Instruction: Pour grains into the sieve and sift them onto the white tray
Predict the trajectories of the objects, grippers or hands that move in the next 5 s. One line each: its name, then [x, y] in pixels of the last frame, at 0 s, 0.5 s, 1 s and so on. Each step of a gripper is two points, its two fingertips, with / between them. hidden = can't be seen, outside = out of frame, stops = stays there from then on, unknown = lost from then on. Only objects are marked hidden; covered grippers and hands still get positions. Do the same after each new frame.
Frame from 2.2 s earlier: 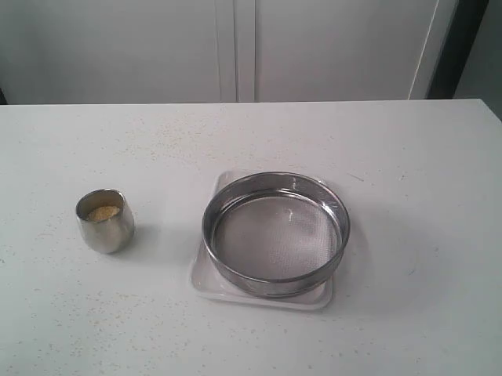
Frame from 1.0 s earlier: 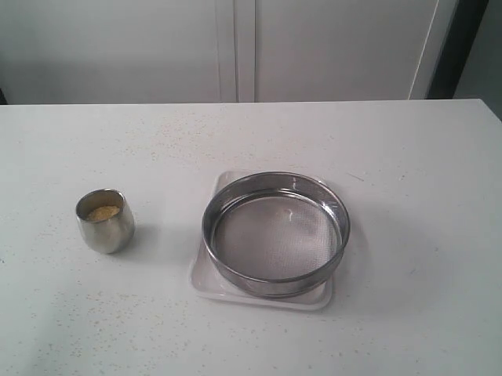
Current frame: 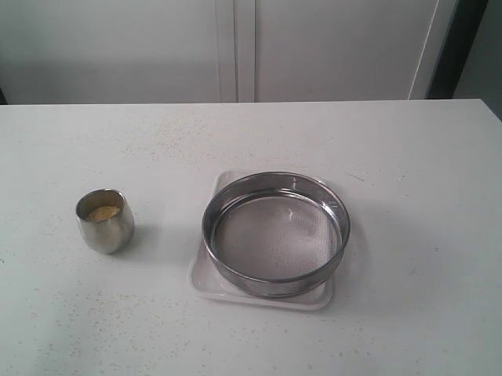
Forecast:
robot's left gripper: outside outside outside outside outside [37, 199]/[40, 199] [58, 234]/[61, 235] [36, 229]/[96, 245] [39, 230]/[99, 247] [63, 212]/[117, 230] [83, 212]/[131, 230]

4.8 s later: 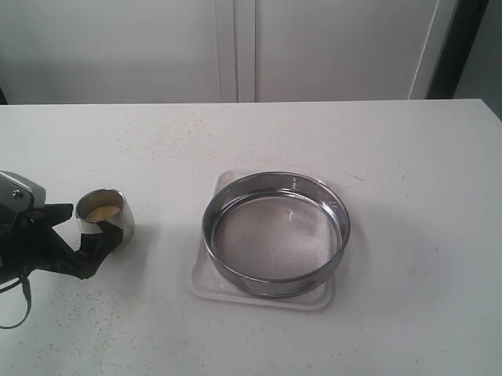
small steel cup: [105, 221] [104, 218] [103, 217] [103, 217] [103, 216] [104, 212] [99, 186] [99, 187] [88, 163] [77, 140] [80, 129]
yellow grains: [104, 215] [102, 214] [101, 213] [101, 213] [101, 212] [102, 208] [96, 183] [96, 184] [86, 161] [75, 138] [79, 127]
robot's left gripper: [75, 213]/[125, 230] [91, 212]/[137, 229] [98, 200]/[142, 219] [104, 211]/[145, 230] [109, 212]/[142, 228] [108, 211]/[141, 227] [106, 187]/[140, 203] [106, 188]/[140, 203] [99, 150]/[136, 168] [88, 137]/[127, 152] [84, 135]/[125, 144]

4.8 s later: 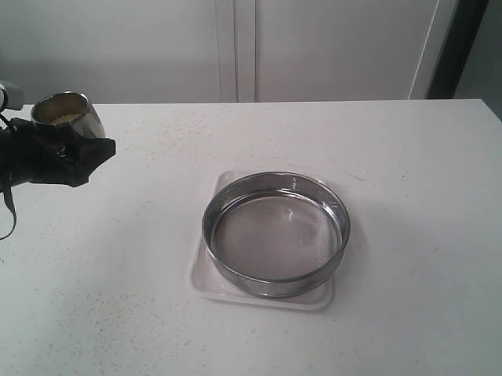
small steel cup: [70, 125] [95, 134] [121, 143] [147, 152] [166, 141] [175, 125] [187, 127] [199, 138] [209, 148] [218, 154] [227, 160]
yellow grains: [68, 124] [94, 132] [121, 139] [147, 147] [164, 137] [173, 121] [188, 125] [204, 140] [216, 157] hidden hidden
robot's left gripper: [79, 133]/[120, 143] [113, 143]/[155, 157] [129, 151]/[172, 166] [136, 154]/[181, 180] [149, 147]/[192, 180] [161, 120]/[204, 151] [190, 126]/[226, 168] [187, 123]/[219, 168] [197, 126]/[223, 175] [218, 129]/[237, 182] [223, 134]/[235, 188]

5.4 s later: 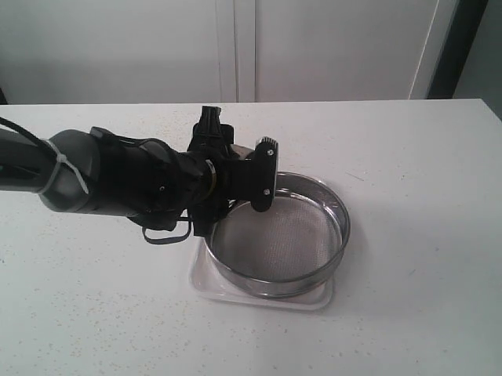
small steel cup: [234, 171] [235, 172] [239, 177] [245, 176] [253, 174] [259, 175] [264, 173] [256, 168] [247, 178] [246, 182] [249, 176]
robot's left gripper: [229, 140]/[234, 195] [230, 142]/[225, 196] [242, 148]/[231, 201] [252, 153]/[233, 204] [266, 149]/[241, 196] [273, 151]/[244, 193] [280, 149]/[247, 188] [270, 125]/[234, 162] [244, 149]/[203, 185] [247, 147]/[203, 180] [252, 134]/[207, 167]

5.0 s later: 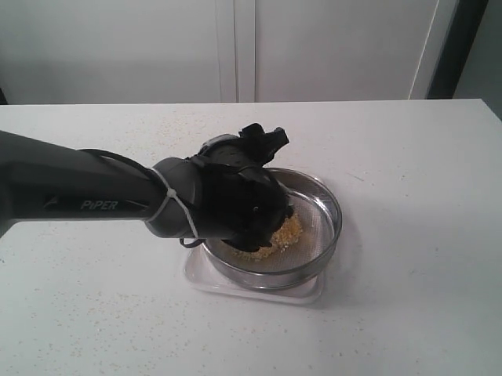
small steel cup: [249, 176] [248, 175] [245, 172] [246, 172] [250, 166] [227, 145] [184, 129] [175, 153] [167, 174] [160, 193] [144, 229]
robot's left gripper: [252, 134]/[207, 167] [249, 135]/[205, 169] [245, 128]/[198, 160] [242, 134]/[204, 175] [239, 126]/[222, 180] [239, 116]/[264, 170] [158, 127]/[203, 157] [155, 149]/[202, 175] [144, 173]/[193, 199] [150, 195]/[199, 220] [141, 229]/[189, 253]

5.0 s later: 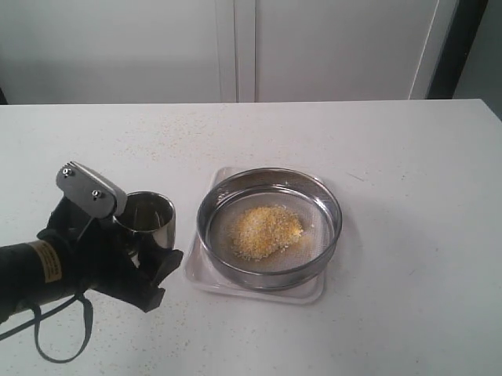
small steel cup: [144, 229] [133, 249] [109, 255] [105, 256] [116, 269] [118, 274] [117, 275] stops
robot's left gripper: [141, 229]/[189, 253] [131, 247]/[179, 273] [113, 251]/[163, 271] [95, 259]/[144, 275] [115, 266]/[160, 289] [115, 273]/[159, 296] [116, 273]/[160, 298] [109, 266]/[163, 301] [109, 266]/[163, 301] [102, 268]/[157, 305] [95, 246]/[153, 282]

